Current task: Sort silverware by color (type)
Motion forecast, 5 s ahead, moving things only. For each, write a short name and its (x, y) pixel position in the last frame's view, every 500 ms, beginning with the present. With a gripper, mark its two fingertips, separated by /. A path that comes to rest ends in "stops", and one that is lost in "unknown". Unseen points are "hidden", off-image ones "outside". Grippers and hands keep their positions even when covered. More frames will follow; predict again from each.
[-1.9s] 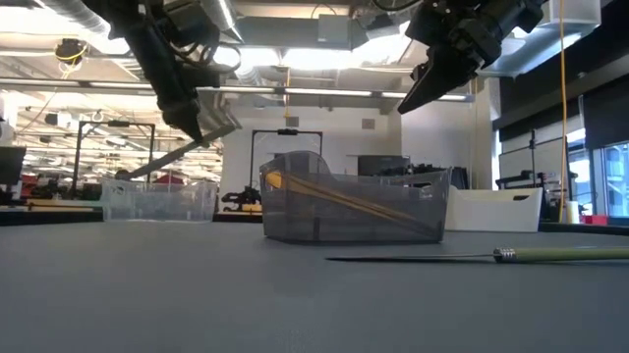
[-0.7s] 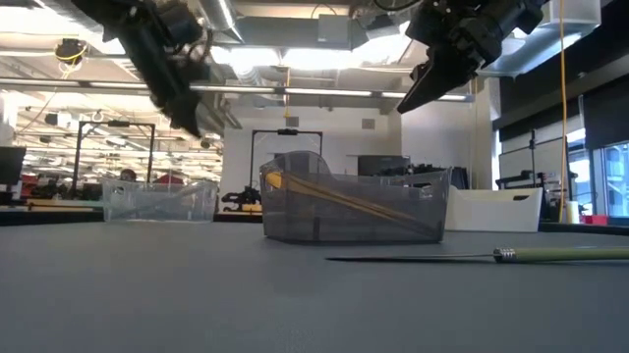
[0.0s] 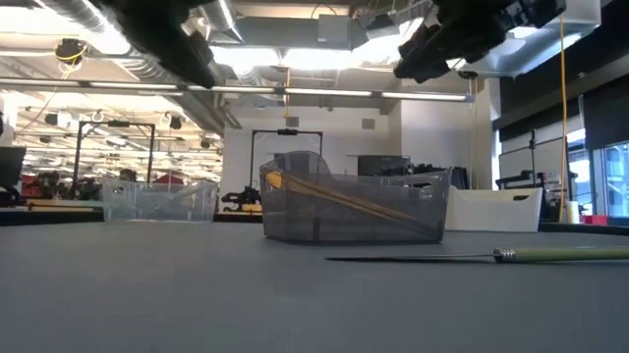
green-handled table knife: hidden hidden hidden hidden hidden hidden hidden (14, 242) (55, 198) (100, 160) (79, 220)
robot's left gripper: (212, 85)/(204, 76) (202, 21)/(189, 3) (138, 102)/(105, 73) outside outside outside outside outside outside (93, 126)/(93, 126) (65, 222)/(60, 227)
robot's right gripper: (419, 60)/(400, 73) (470, 13)/(424, 36) outside outside outside outside outside outside outside (562, 111)/(500, 121) (464, 137)/(432, 140)

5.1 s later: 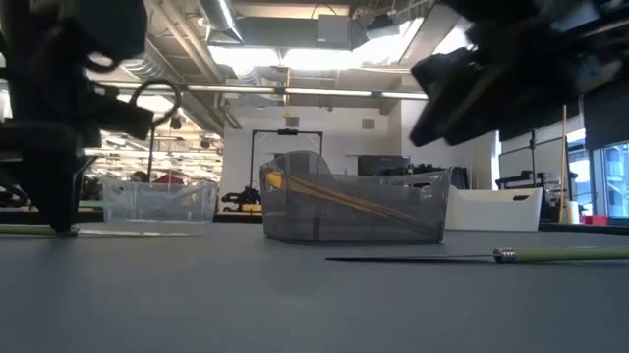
green-handled table knife: (75, 232) (75, 232) (101, 202) (149, 150) (182, 140) (179, 160) (172, 174) (165, 188) (158, 202) stops
robot's left gripper: (68, 226)/(62, 232) (58, 248)/(53, 251) (94, 219)/(90, 221) (150, 146)/(149, 149) (185, 137)/(187, 139) (173, 162)/(175, 165) (164, 169)/(169, 175) (206, 145)/(212, 148) (250, 93)/(247, 88) (272, 91)/(267, 82) (285, 21)/outside
robot's right gripper: (443, 140)/(416, 142) (399, 142)/(381, 145) (382, 148)/(368, 151) (383, 148)/(369, 152) (382, 148)/(368, 151) (383, 149)/(368, 151) (383, 148)/(367, 150) (383, 149)/(369, 152) (383, 148)/(369, 151) (424, 136)/(399, 141) (557, 77)/(499, 98)

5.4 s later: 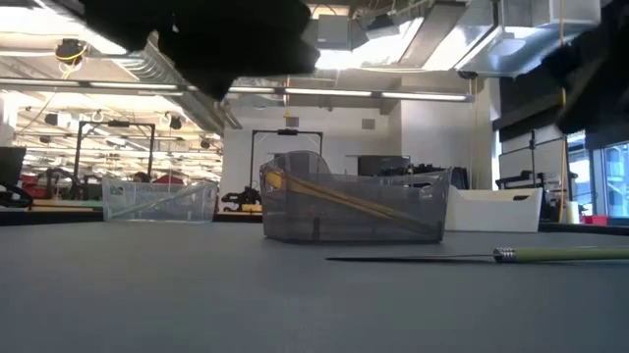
green-handled table knife: (493, 256) (493, 256) (491, 255) (487, 251) (460, 227) (440, 262) (436, 261) (390, 264) (372, 278) (381, 287) (381, 283)
robot's left gripper: (314, 57)/(303, 22) (282, 66)/(255, 15) (275, 62)/(243, 7) outside (228, 12)/outside (248, 93)/(231, 61) (254, 94)/(238, 61) (302, 134)/(298, 111) (408, 237)/(425, 234) (453, 313)/(486, 334) (433, 334)/(439, 343)
robot's right gripper: (615, 110)/(560, 127) (542, 268)/(523, 257) (537, 279)/(533, 276) (536, 253)/(536, 252) (500, 203)/(500, 203) (494, 268)/(476, 261) (509, 289)/(498, 283) (490, 262)/(488, 262) (473, 238)/(429, 237) (533, 220)/(480, 218) (561, 227)/(501, 221)

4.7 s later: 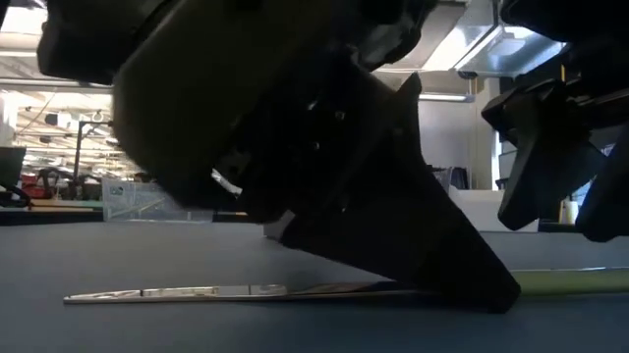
green-handled table knife: (383, 287) (379, 281) hidden hidden hidden (195, 125) (193, 141) (184, 154) (173, 168) (169, 181) (164, 194)
robot's left gripper: (444, 324)/(470, 349) (431, 328)/(438, 337) (271, 45)/(264, 33) outside (207, 89)/(209, 89) (210, 128)/(212, 130) (208, 134)/(210, 135) (209, 145)/(211, 146) (200, 161)/(202, 163) (185, 172)/(189, 174) (186, 169)/(193, 172)
robot's right gripper: (565, 227)/(502, 222) (556, 221)/(498, 217) (598, 125)/(532, 133) (595, 137)/(532, 144) (555, 125)/(511, 133) (470, 124)/(460, 133) (416, 118)/(418, 134) (395, 132)/(402, 146) stops

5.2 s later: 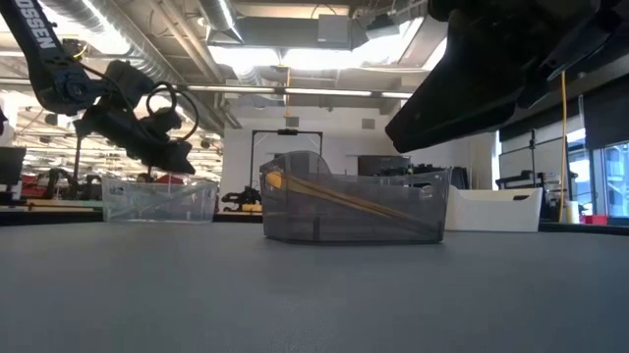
robot's left gripper: (187, 167)/(195, 170) (190, 163)/(198, 163) (197, 152)/(199, 145) (162, 184)/(169, 184) (175, 169)/(184, 170) (165, 195)/(171, 195) (173, 182)/(182, 183) (180, 184)/(187, 184) (179, 179)/(183, 185) (169, 174)/(169, 185) (173, 175)/(172, 185)
robot's right gripper: (391, 136)/(398, 148) (389, 138)/(396, 149) (384, 143)/(392, 153) (384, 143)/(391, 153) (381, 143)/(390, 153) (382, 142)/(390, 153) (376, 135)/(385, 146) stops

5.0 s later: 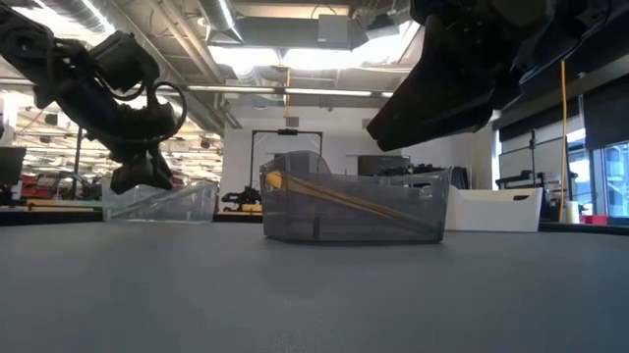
green-handled table knife: (162, 199) (163, 199) (165, 195) (161, 185) (165, 189) (165, 193) stops
robot's left gripper: (173, 175)/(172, 185) (181, 185)/(181, 194) (180, 180)/(180, 181) (189, 159)/(189, 159) (193, 169)/(195, 172) (189, 147)/(196, 151) (210, 90)/(202, 82) (162, 89)/(158, 86) (153, 74)/(152, 73) (152, 69)/(151, 68) (157, 77)/(156, 77)
robot's right gripper: (373, 134)/(382, 146) (370, 135)/(379, 145) (371, 134)/(380, 144) (370, 133)/(379, 143) (370, 132)/(379, 143) (370, 133)/(379, 144) (357, 125)/(367, 136) (329, 107)/(330, 112) (317, 97)/(316, 99) (423, 96)/(422, 97) (456, 121)/(455, 122)

